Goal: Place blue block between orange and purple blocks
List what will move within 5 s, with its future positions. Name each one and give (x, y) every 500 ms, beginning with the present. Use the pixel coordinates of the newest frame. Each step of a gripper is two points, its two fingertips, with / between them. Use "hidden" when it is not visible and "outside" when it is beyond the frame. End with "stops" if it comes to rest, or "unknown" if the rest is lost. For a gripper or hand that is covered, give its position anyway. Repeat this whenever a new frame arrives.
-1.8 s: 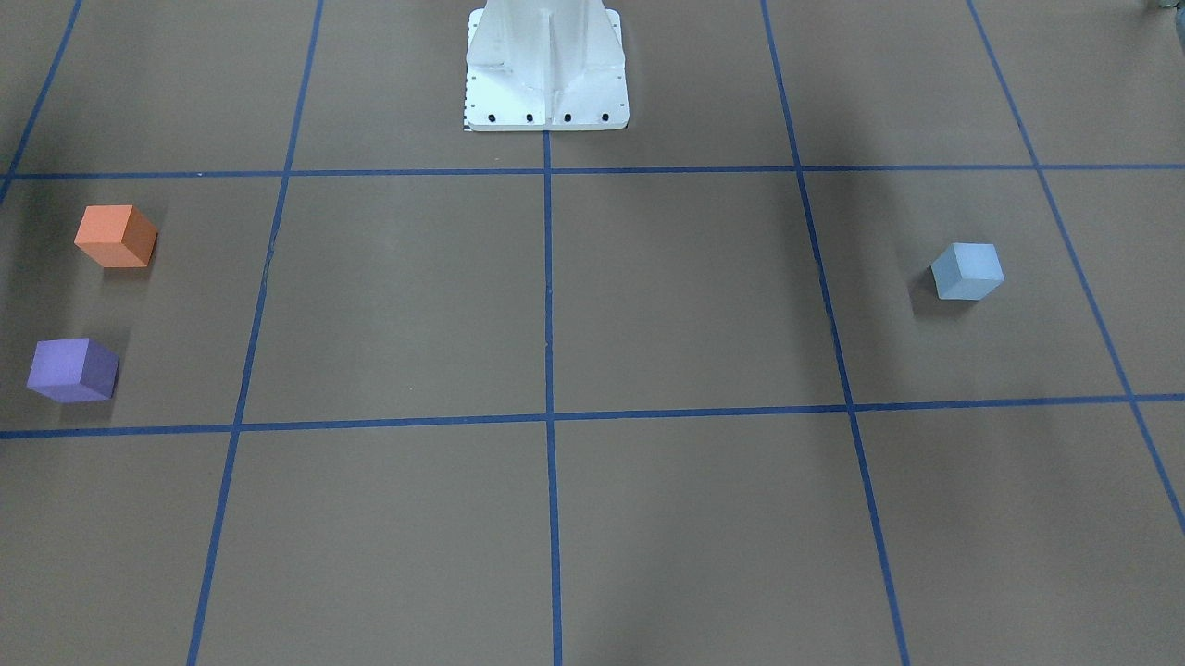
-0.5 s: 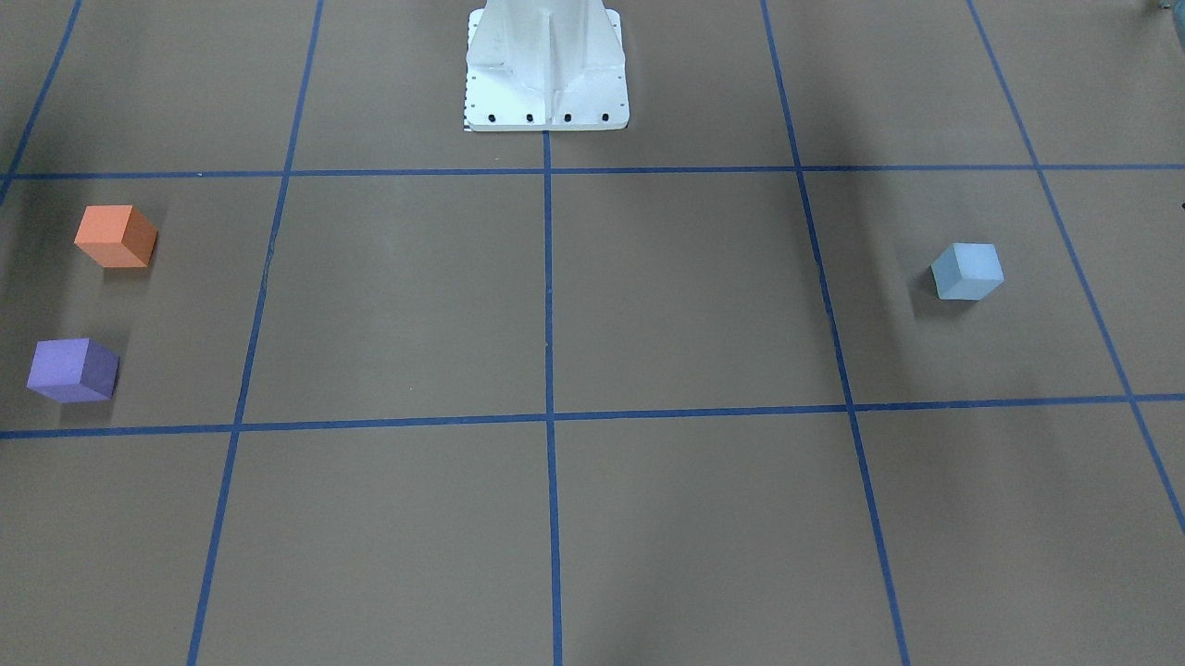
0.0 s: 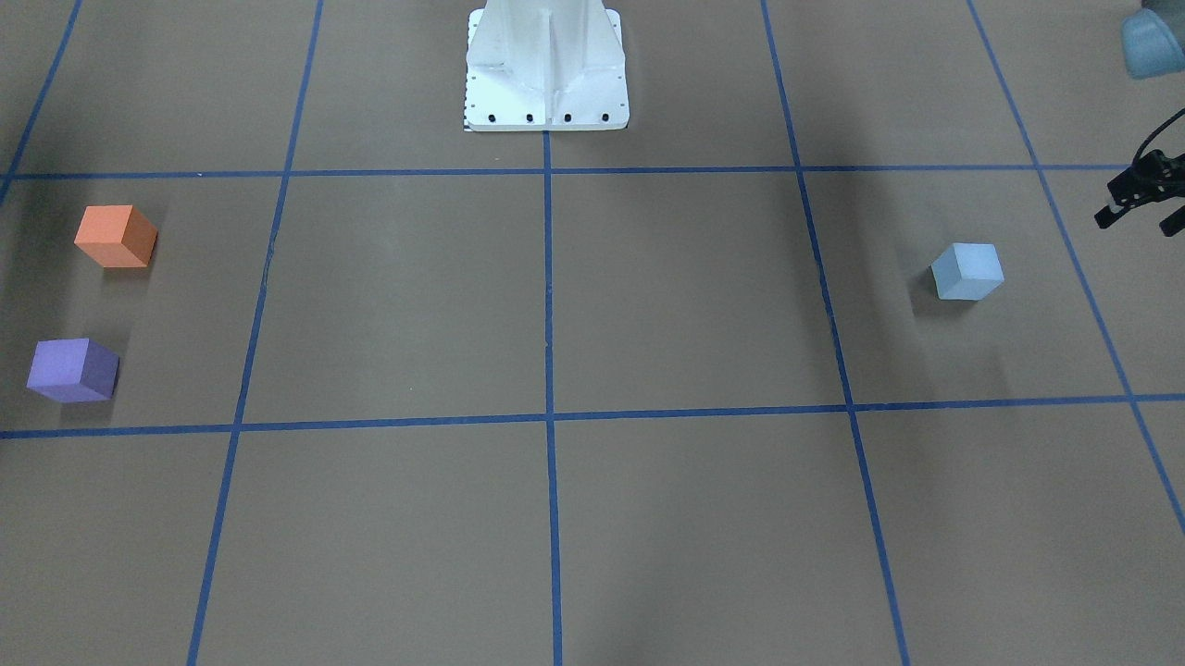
light blue block: (966, 272) (966, 272) (966, 272) (956, 272) (936, 273) (917, 274) (650, 271) (502, 278) (455, 285) stops
robot's left gripper: (1163, 231)/(1103, 223) (1067, 251)/(1010, 246) (1025, 272)/(966, 267) (990, 271)/(933, 267) (986, 278)/(933, 275) (873, 278)/(836, 278) (633, 263)/(593, 266) (496, 285)/(453, 290) (477, 288)/(434, 291) (481, 285)/(414, 286) (564, 273)/(498, 269)
robot's right gripper: outside outside outside outside outside outside outside outside outside outside (105, 278)/(44, 301)

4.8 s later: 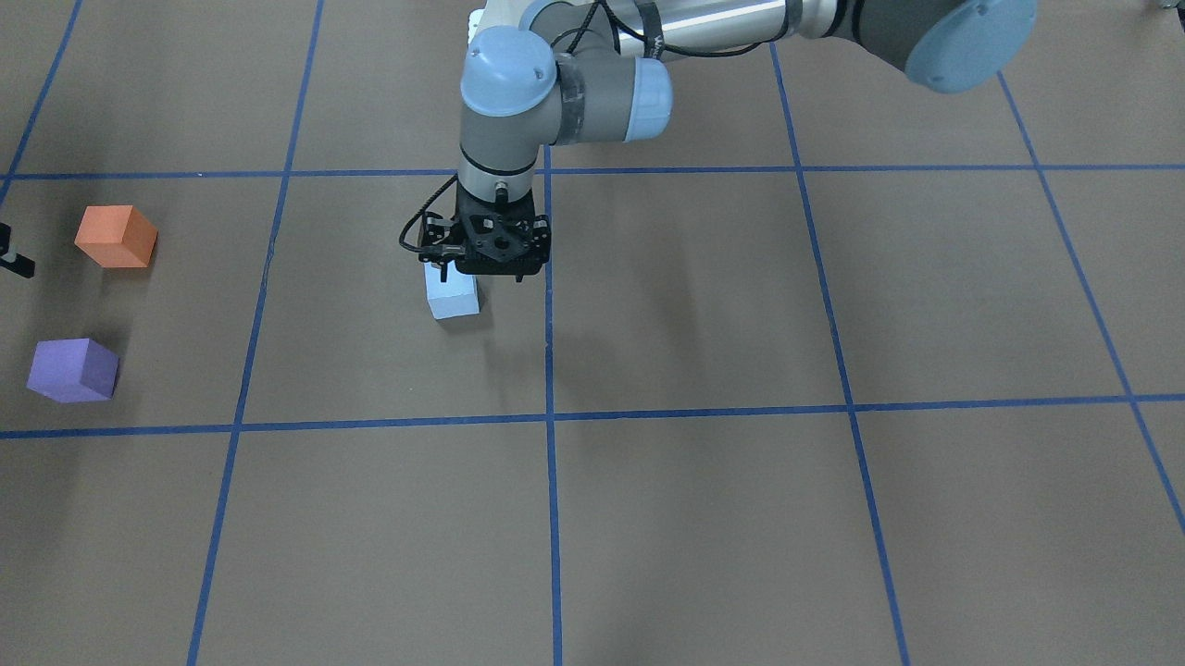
light blue block: (452, 287) (452, 287) (452, 287) (452, 287) (452, 287) (450, 288) (446, 291) (419, 290) (358, 284) (251, 278) (132, 272)
robot's left gripper: (514, 277)/(446, 276) (648, 255)/(585, 249) (739, 247)/(677, 242) (752, 250)/(690, 245) (755, 253)/(693, 249) (754, 253)/(692, 250) stops
robot's right gripper: (26, 269)/outside (230, 283)/(173, 300) (399, 266)/(342, 278) (464, 261)/(404, 270) (474, 261)/(413, 277) (484, 273)/(424, 293) (481, 284)/(421, 304) (473, 300)/(431, 313) (384, 295)/(336, 302) (200, 303)/(151, 306) (95, 279)/(47, 279)

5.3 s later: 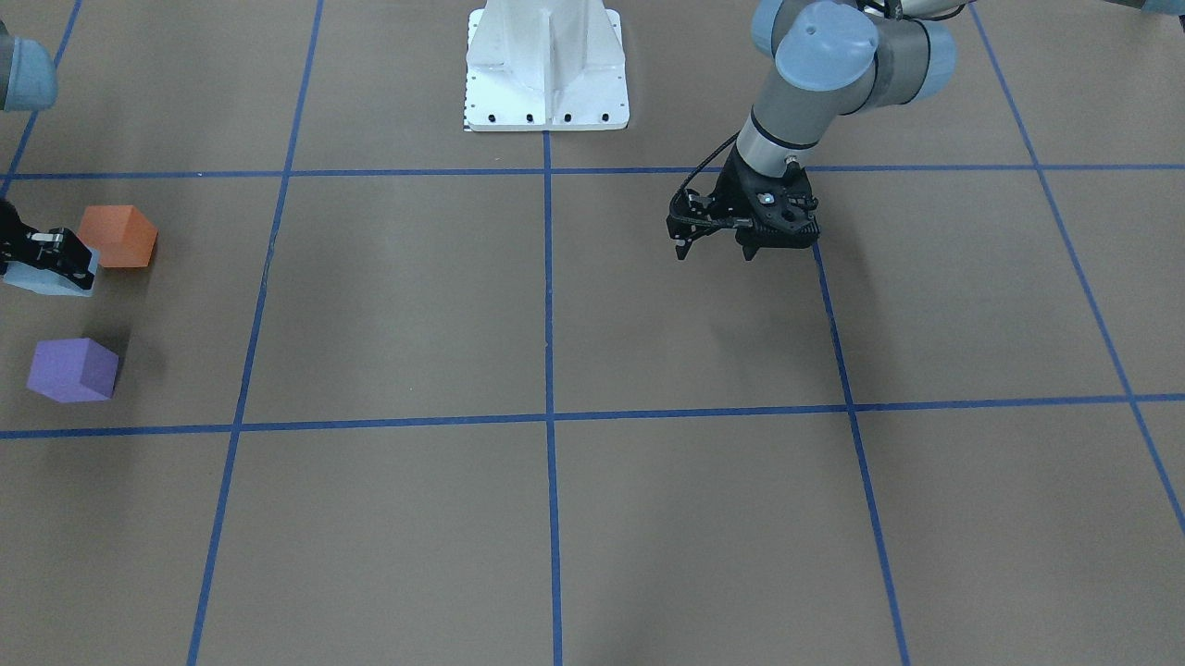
light blue block: (50, 268) (63, 280) (76, 292) (85, 303) (92, 312) stops
robot's left gripper: (744, 256)/(683, 255) (743, 255)/(682, 254) (742, 254)/(680, 253) (740, 254)/(679, 252) (740, 253)/(678, 252) (739, 253)/(678, 251) (739, 253)/(678, 251) (738, 253)/(676, 251) (736, 253)/(674, 250) (737, 247)/(675, 243) (830, 239)/(766, 236)
robot's right gripper: (85, 278)/(37, 278) (93, 295)/(45, 295) (109, 303)/(61, 303) (118, 316)/(71, 318) (124, 324)/(78, 328) (125, 324)/(79, 327) (126, 322)/(81, 326) (124, 321)/(79, 324) (131, 317)/(63, 322) (128, 302)/(58, 309) (50, 289)/outside

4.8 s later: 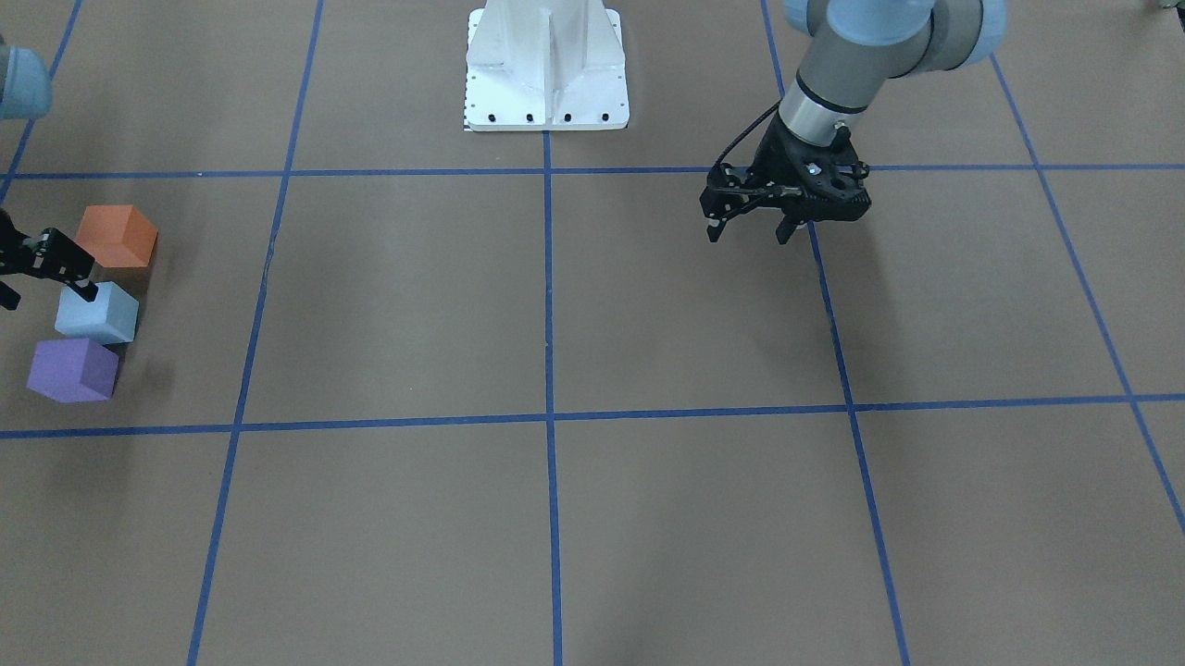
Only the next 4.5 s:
robot's left gripper: (775, 240)/(712, 238) (954, 232)/(887, 225) (1174, 233)/(1101, 217) outside outside outside outside outside stops
robot's right gripper: (90, 293)/(17, 299) outside outside outside outside outside stops

